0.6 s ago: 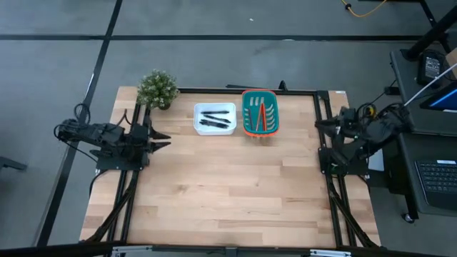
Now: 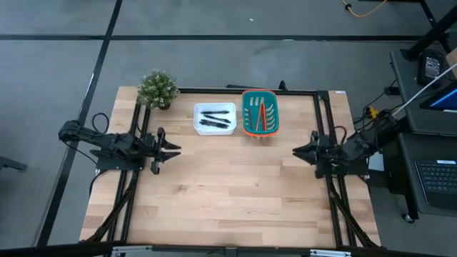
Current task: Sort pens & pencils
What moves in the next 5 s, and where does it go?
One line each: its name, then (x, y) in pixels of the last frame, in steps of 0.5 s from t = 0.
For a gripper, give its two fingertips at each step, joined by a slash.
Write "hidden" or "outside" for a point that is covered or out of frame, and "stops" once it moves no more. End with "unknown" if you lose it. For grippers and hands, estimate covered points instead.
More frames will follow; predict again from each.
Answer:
robot's left gripper: (181, 148)/(180, 152) (182, 147)/(182, 151) (185, 155)/(184, 159) (186, 139)/(186, 143) stops
robot's right gripper: (293, 154)/(293, 150) (288, 150)/(288, 146) (286, 164)/(285, 160) (282, 155)/(282, 152) stops

